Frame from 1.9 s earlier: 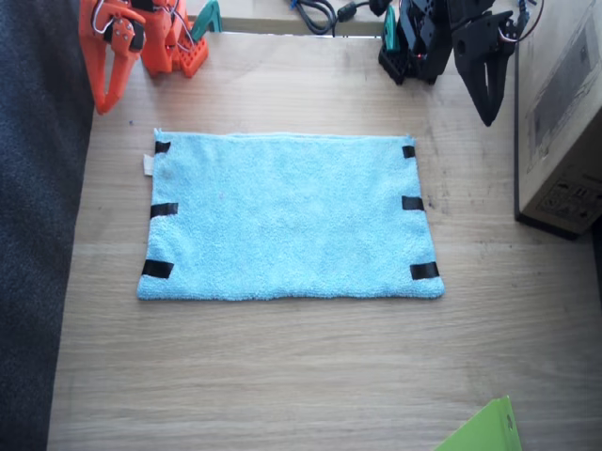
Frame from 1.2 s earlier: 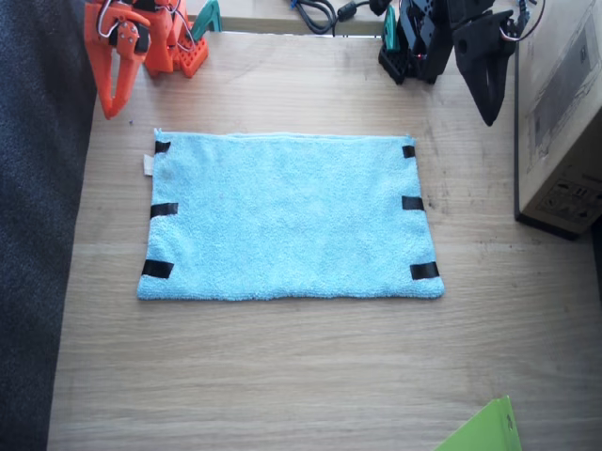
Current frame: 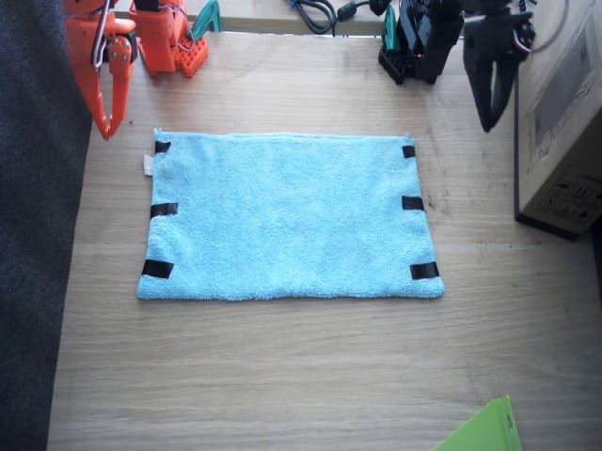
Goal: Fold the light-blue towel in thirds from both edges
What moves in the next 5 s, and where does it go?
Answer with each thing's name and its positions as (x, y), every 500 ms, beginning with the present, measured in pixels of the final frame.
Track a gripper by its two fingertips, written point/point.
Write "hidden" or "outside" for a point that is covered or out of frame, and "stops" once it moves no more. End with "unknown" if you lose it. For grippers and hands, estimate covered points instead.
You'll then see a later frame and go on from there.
left gripper: (104, 139)/(109, 137) (139, 175)/(150, 173) (140, 177)/(153, 174) (142, 181)/(159, 178) (144, 184)/(164, 180) (143, 183)/(171, 177) (143, 180)/(177, 172) (144, 179)/(179, 171) (144, 182)/(179, 174) stops
right gripper: (485, 132)/(489, 132) (452, 182)/(457, 181) (433, 182)/(440, 182) (424, 165)/(441, 166) (415, 157)/(440, 160) (411, 158)/(440, 163) (412, 159)/(443, 164) (413, 166)/(445, 170) (408, 163)/(437, 169) (404, 163)/(432, 168) (404, 163)/(428, 168)

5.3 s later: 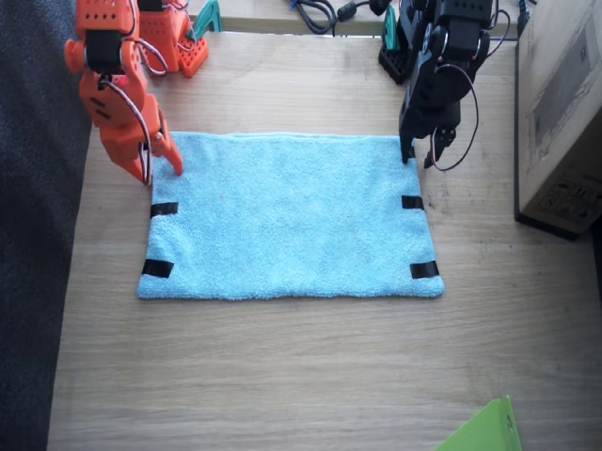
left gripper: (148, 185)/(180, 175) (148, 179)/(171, 171) (149, 174)/(162, 168) (153, 168)/(158, 164) (170, 162)/(175, 158) (190, 160)/(195, 155) (216, 160)/(220, 156) (242, 162)/(245, 157) (258, 162)/(261, 157) (263, 160)/(275, 145) (260, 160)/(282, 131)
right gripper: (404, 163)/(425, 168) (406, 160)/(420, 163) (407, 157)/(416, 159) (407, 154)/(411, 154) (396, 148)/(399, 148) (377, 145)/(381, 145) (358, 143)/(362, 143) (338, 139)/(342, 140) (319, 134)/(323, 134) (309, 130)/(313, 130) (309, 130)/(315, 131)

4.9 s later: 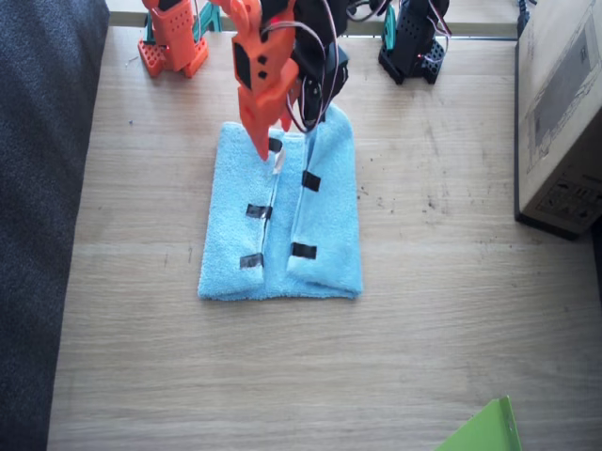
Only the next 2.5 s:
left gripper: (264, 160)/(287, 131) (241, 159)/(263, 134) (218, 158)/(240, 138) (192, 155)/(212, 140) (154, 144)/(168, 134) (116, 133)/(123, 128)
right gripper: (306, 129)/(310, 129) (321, 133)/(332, 141) (337, 137)/(353, 153) (359, 141)/(379, 161) (406, 141)/(420, 153) (454, 142)/(461, 144)

